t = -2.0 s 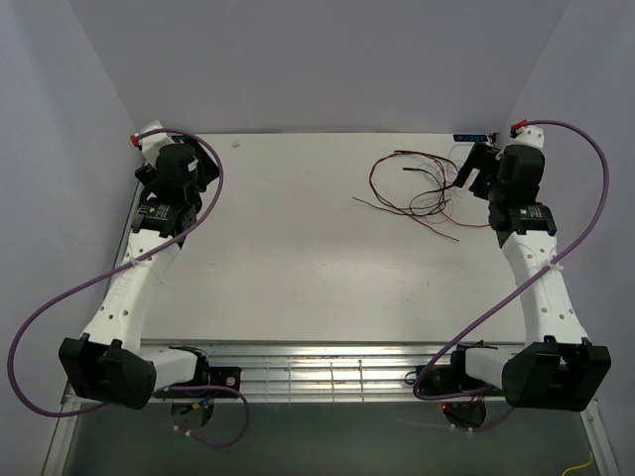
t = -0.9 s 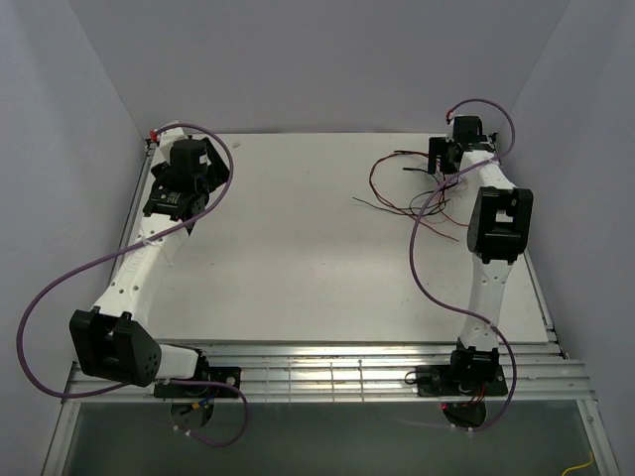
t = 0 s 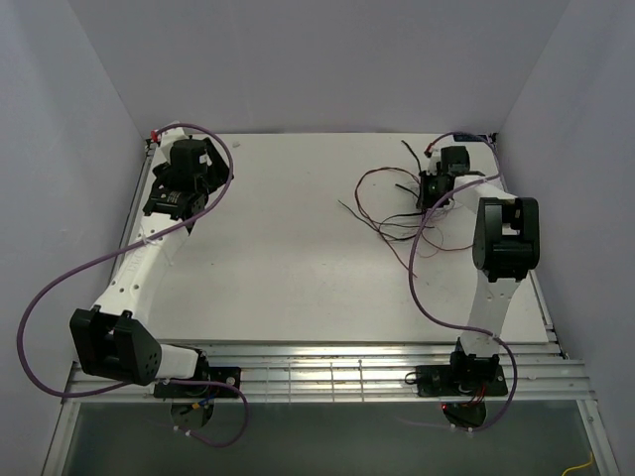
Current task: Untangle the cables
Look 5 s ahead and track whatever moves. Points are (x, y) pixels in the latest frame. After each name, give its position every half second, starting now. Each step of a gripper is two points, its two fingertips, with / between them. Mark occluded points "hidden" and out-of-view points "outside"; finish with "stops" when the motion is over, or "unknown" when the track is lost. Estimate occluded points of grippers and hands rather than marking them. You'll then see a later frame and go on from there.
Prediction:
thick red cable: (402, 218) (338, 277) (333, 285) (332, 288) (332, 288) (332, 288) stops
round black cable: (387, 209) (314, 274) (306, 284) (304, 287) stops
flat black cable: (413, 195) (348, 254) (340, 260) (338, 262) (338, 262) (337, 262) (335, 264) (318, 261) stops
thin red wire: (427, 220) (358, 262) (349, 270) (347, 272) (347, 272) (347, 273) (345, 275) (344, 252) stops
thin blue wire: (423, 214) (352, 256) (344, 260) (341, 262) (341, 262) (340, 261) (338, 260) (337, 243) (336, 247) (336, 244) (334, 242)
thin purple wire: (437, 198) (366, 230) (361, 232) (360, 233) (360, 233) (356, 230) (348, 224) (338, 192) (342, 183) (343, 181) (347, 179)
robot's left gripper: (190, 185)/(221, 169) (210, 191)/(239, 176) (245, 204)/(272, 191) (252, 228)/(279, 216) (262, 243)/(290, 232) (262, 243)/(290, 232) (275, 239)/(303, 231) (295, 233)/(321, 228) (314, 234)/(339, 231) (322, 237)/(344, 233) (326, 240)/(326, 240)
robot's right gripper: (417, 207)/(419, 207) (344, 250)/(346, 250) (327, 256)/(352, 244) (369, 223)/(399, 223) (371, 222)/(396, 222) (374, 235)/(382, 235) (359, 226)/(360, 226) (348, 192)/(348, 192) (353, 182)/(354, 182) (354, 177)/(354, 176) (360, 176)/(361, 176)

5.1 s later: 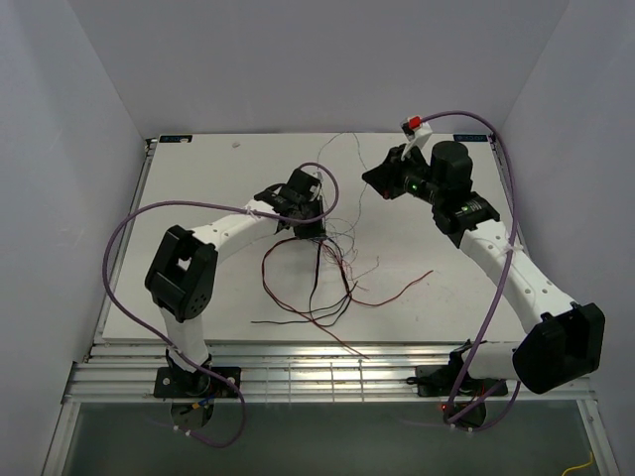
thin red wire: (341, 256) (329, 208) (324, 205) (321, 204) (332, 218) (339, 224) (334, 204) (344, 195) (350, 186) (366, 174) (383, 167)
thin blue wire: (333, 242) (319, 201) (312, 199) (309, 199) (322, 208) (328, 212) (321, 203) (312, 203) (304, 201) (273, 196) (223, 185)
thin purple wire: (347, 178) (403, 165) (432, 169) (459, 172) (466, 170) stops
robot's left gripper: (325, 238)/(325, 238) (305, 191)/(305, 191) (295, 188)/(295, 188) (297, 199)/(297, 199) (313, 207)/(313, 207) (322, 218)/(322, 218) (310, 209)/(310, 209) (286, 214)/(286, 214) (266, 218)/(266, 218) (232, 215)/(232, 215) (194, 198)/(194, 198)
robot's right gripper: (364, 174)/(364, 174) (429, 160)/(429, 160) (480, 142)/(480, 142) (453, 150)/(477, 162) (349, 202)/(361, 185) (343, 207)/(349, 188) (361, 186)/(361, 186) (396, 172)/(397, 172) (415, 162)/(416, 162) (443, 159)/(443, 158) (483, 155)/(484, 155)

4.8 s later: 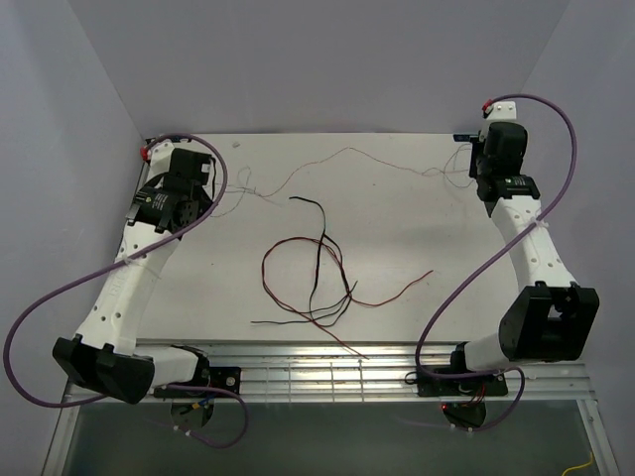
thin red wire: (379, 165) (416, 169) (526, 163) (458, 148) (445, 146) (439, 144) (407, 136) (353, 135) (325, 152) (318, 155) (316, 156)
thin blue wire: (232, 189) (206, 183) (196, 187) (326, 153) (388, 176) (423, 191) stops
robot's left gripper: (197, 208)/(197, 208) (162, 204)/(162, 204) (146, 197)/(146, 197) (295, 146)/(295, 146) (385, 162)/(386, 161) (388, 174)/(408, 164) (295, 164)/(323, 152) (197, 209)/(222, 185) (212, 223)/(238, 201) (246, 231)/(273, 215) (296, 256)/(325, 251)
robot's right gripper: (483, 160)/(483, 160) (525, 154)/(525, 154) (567, 146)/(567, 146) (525, 117)/(526, 117) (507, 121)/(507, 121) (501, 121)/(501, 121) (460, 106)/(461, 106) (378, 105)/(378, 105) (338, 130)/(342, 130) (339, 145)/(364, 146) (376, 151)/(406, 149)

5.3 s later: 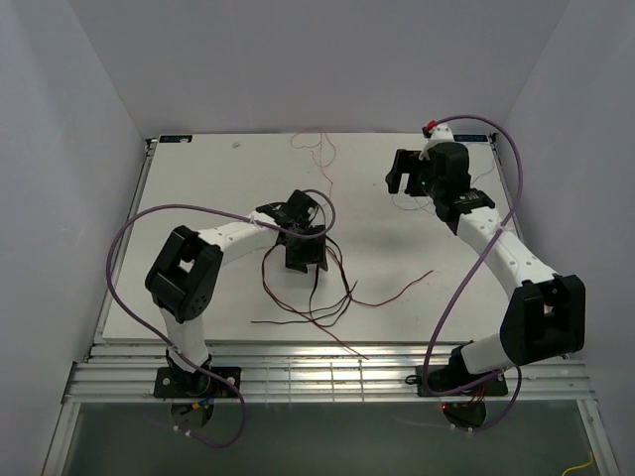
flat black cable: (319, 260) (319, 260) (315, 217) (267, 155) (207, 119) (194, 144) (213, 161) (225, 171) (212, 174) stops
robot's left gripper: (307, 270)/(327, 269) (321, 264)/(321, 264) (319, 167)/(319, 167) (235, 71)/(235, 71) (179, 40)/(179, 40) (168, 64)/(168, 64) (203, 105)/(203, 105) (211, 173)/(229, 157) (209, 169)/(233, 150) (261, 239)/(287, 228) (252, 253)/(280, 242)
robot's right gripper: (388, 177)/(417, 177) (408, 180)/(439, 182) (415, 179)/(446, 182) (419, 177)/(451, 181) (427, 177)/(460, 180) (431, 180)/(465, 183) (434, 182)/(468, 185) (427, 188)/(460, 190) (382, 214)/(410, 207) (349, 293)/(368, 274) (337, 301)/(357, 280)

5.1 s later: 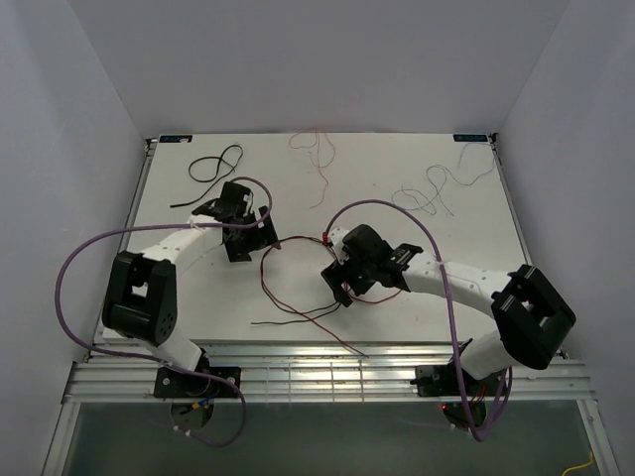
thick red cable: (327, 289) (327, 289) (327, 280) (321, 253) (321, 251) (322, 254) (322, 258) (322, 260) (322, 262) (323, 261) (327, 251)
round black cable: (301, 289) (301, 289) (304, 280) (308, 248) (309, 246) (309, 249) (307, 251) (306, 252) (306, 255) (310, 257) (315, 251)
robot's left gripper: (252, 258)/(279, 247) (256, 266)/(265, 264) (264, 260)/(264, 260) (279, 212)/(279, 212) (280, 210)/(280, 210) (282, 214)/(282, 214) (286, 220)/(286, 220) (286, 225)/(286, 225) (282, 225)/(286, 224) (256, 230)/(287, 218) (252, 241)/(281, 232)
robot's right gripper: (336, 298)/(356, 278) (337, 285)/(360, 266) (335, 272)/(359, 253) (321, 291)/(332, 263) (321, 287)/(329, 257) (320, 292)/(328, 263) (305, 282)/(317, 251) (296, 294)/(301, 271) (295, 281)/(295, 281) (296, 248)/(296, 248) (298, 236)/(299, 236)

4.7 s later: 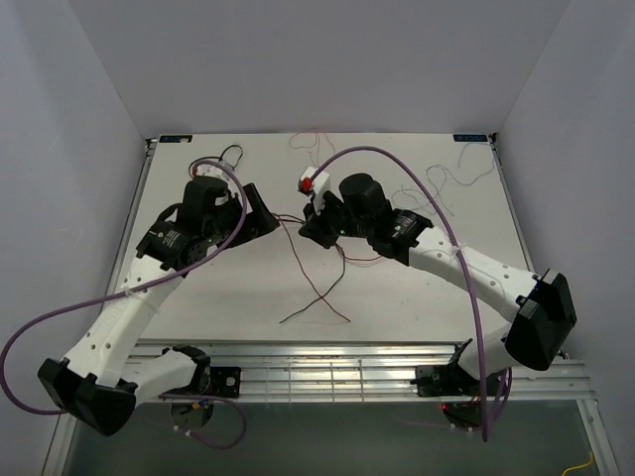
thick red cable: (323, 254) (329, 250) (325, 244) (320, 244) (301, 221) (288, 177) (278, 146) (257, 133) (218, 172) (174, 135) (207, 172)
round black cable: (314, 252) (316, 251) (315, 244) (312, 236) (326, 199) (392, 151) (437, 113) (446, 95) (512, 151) (522, 157) (486, 182)
thin red wire: (316, 157) (316, 157) (316, 157) (316, 157) (316, 157) (373, 159) (411, 161) stops
thin blue wire: (423, 194) (423, 194) (423, 194) (423, 194) (423, 194) (428, 194) (432, 195) (434, 196) (434, 196) (483, 196) (490, 196)
robot's left gripper: (248, 234)/(278, 223) (264, 247)/(291, 238) (275, 239)/(296, 227) (292, 220)/(292, 220) (275, 209)/(275, 209) (241, 160)/(241, 160) (187, 117)/(187, 117) (154, 122)/(154, 122) (138, 129)/(138, 129) (129, 106)/(129, 106) (141, 127)/(141, 127)
robot's right gripper: (298, 232)/(299, 232) (298, 236)/(298, 235) (293, 231)/(293, 231) (291, 226)/(291, 225) (395, 122)/(396, 122) (520, 93)/(521, 93) (610, 56)/(610, 57) outside outside (616, 50)/(617, 50) (537, 79)/(537, 78)

